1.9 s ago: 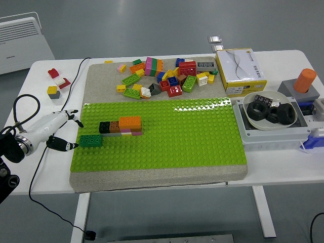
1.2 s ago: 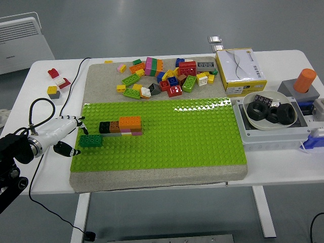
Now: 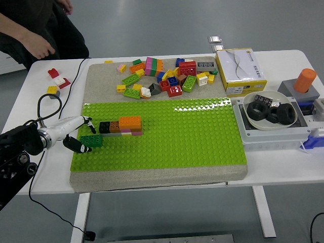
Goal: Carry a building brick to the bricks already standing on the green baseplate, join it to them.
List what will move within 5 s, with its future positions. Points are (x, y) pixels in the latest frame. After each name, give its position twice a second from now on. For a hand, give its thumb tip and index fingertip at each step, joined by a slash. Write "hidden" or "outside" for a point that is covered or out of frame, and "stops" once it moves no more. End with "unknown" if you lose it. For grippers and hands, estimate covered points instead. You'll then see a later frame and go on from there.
dark green brick: (91, 141) (91, 140) (92, 141) (92, 141) (93, 142) (93, 143) (91, 141) (90, 138) (89, 129) (100, 124) (107, 122)
long green brick: (154, 67) (154, 67) (154, 67) (166, 55) hidden hidden (202, 10) stops
long orange brick: (159, 68) (159, 68) (159, 68) (167, 58) hidden hidden hidden hidden hidden hidden (200, 6)
square pink brick: (149, 62) (149, 62) (149, 62) (167, 48) (190, 20) (202, 6) (201, 10) stops
square pink brick: (148, 70) (148, 70) (148, 70) (165, 56) (190, 29) (203, 15) (203, 18) stops
white and black robot hand: (92, 150)/(95, 133) (90, 146)/(92, 135) (91, 147)/(94, 135) (90, 147)/(92, 134) (91, 148)/(93, 135) (91, 148)/(93, 136) (88, 147)/(90, 135) (89, 144)/(90, 132) (88, 135)/(90, 123) (99, 131)/(100, 118) (106, 129)/(107, 115)
human hand on the left: (54, 52)/(48, 55) (93, 42)/(96, 49) (142, 47)/(142, 54) (165, 38)/(165, 50) (187, 14)/(192, 33) (200, 1)/(206, 22) (202, 3)/(209, 28) stops
human hand on the right: (66, 9)/(69, 14) outside (181, 17)/(182, 20) (198, 15)/(199, 18) (208, 12)/(208, 18) (208, 9)/(209, 16) (205, 5)/(208, 16) (204, 5)/(206, 17) (207, 5)/(208, 17) (207, 5)/(209, 17) (200, 2)/(207, 18)

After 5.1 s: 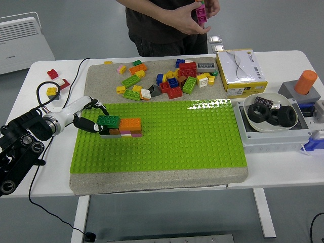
dark green brick: (108, 122) (109, 119) (110, 120) (102, 121) (106, 125) stops
long green brick: (201, 10) (201, 10) (201, 11) (204, 7) (206, 7) (203, 4) (183, 24) (181, 29) (188, 21) (196, 20) (197, 32)
long orange brick: (200, 6) (200, 6) (201, 6) (207, 5) (209, 5) (208, 2) (190, 34) (174, 61) (167, 70) stops
square pink brick: (200, 11) (200, 11) (200, 12) (201, 6) (200, 6) (195, 3) (176, 23) (173, 28) (180, 19) (175, 29) (159, 61)
square pink brick: (202, 20) (201, 19) (202, 20) (202, 15) (202, 14) (199, 10) (180, 31) (177, 37) (184, 28) (176, 38) (155, 71)
white and black robot hand: (107, 129)/(108, 115) (108, 126)/(108, 112) (108, 127)/(109, 113) (101, 129)/(101, 115) (105, 132)/(105, 118) (109, 132)/(108, 118) stops
human hand on the left: (201, 4)/(210, 28) (200, 4)/(210, 28) (200, 5)/(210, 28) (200, 0)/(211, 24) (198, 0)/(210, 22) (193, 0)/(207, 14) (176, 15)/(187, 36) (174, 18)/(183, 42) (182, 10)/(190, 33) (179, 21)/(180, 43) (169, 49)/(161, 64)
human hand on the right: (198, 1)/(207, 18) (197, 1)/(207, 18) (197, 1)/(207, 18) (209, 2)/(210, 13) (210, 1)/(212, 11) (210, 0)/(208, 10) (189, 25)/(194, 42) (177, 22)/(190, 44) (180, 7)/(193, 31) (188, 10)/(201, 30) (188, 25)/(204, 40)

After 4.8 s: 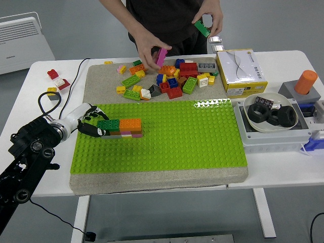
long green brick: (202, 29) (190, 36) (157, 64) (146, 76) stops
square pink brick: (163, 53) (153, 73) stops
square pink brick: (159, 62) (147, 84) stops
white and black robot hand: (109, 133)/(108, 119) (109, 132)/(109, 117) (109, 132)/(110, 117) (111, 135)/(110, 117) (113, 135)/(111, 115) (115, 133)/(112, 113) (116, 131)/(112, 112) (107, 127)/(103, 104) (114, 119)/(103, 100) (124, 119)/(109, 113) (124, 124)/(110, 118)
human hand on the left: (171, 48)/(159, 68) (165, 51)/(163, 58) (153, 64)/(148, 73) (107, 70)/(96, 73) (71, 77)/(58, 77) (86, 83)/(75, 86) (99, 84)/(90, 89) (100, 84)/(90, 89) (102, 81)/(91, 87) (101, 44)/(90, 50) (95, 4)/(92, 2)
human hand on the right: (193, 22)/(209, 37) (181, 30)/(197, 45) (178, 29)/(187, 41) (193, 32)/(195, 39) (205, 37)/(206, 40) (207, 34)/(209, 37) (208, 33)/(210, 36) (210, 32)/(212, 35) (217, 18)/(219, 22) (198, 15)/(199, 19) (176, 10)/(179, 14)

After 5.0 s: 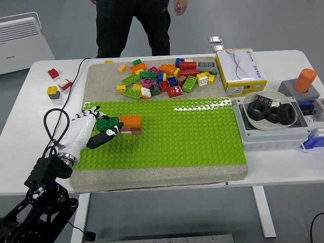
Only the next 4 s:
white and black robot hand: (124, 124)/(110, 118) (123, 124)/(110, 118) (123, 127)/(110, 120) (124, 128)/(110, 122) (122, 115)/(109, 109) (91, 84)/(89, 81) (27, 50)/(47, 51) (18, 65)/(34, 68) (10, 78)/(24, 82)
human hand on the left: (95, 4)/(92, 2) (84, 32)/(79, 36) outside outside outside outside outside outside outside
human hand on the right: (176, 10)/(179, 14) (8, 1)/(12, 1) outside outside outside outside outside outside outside

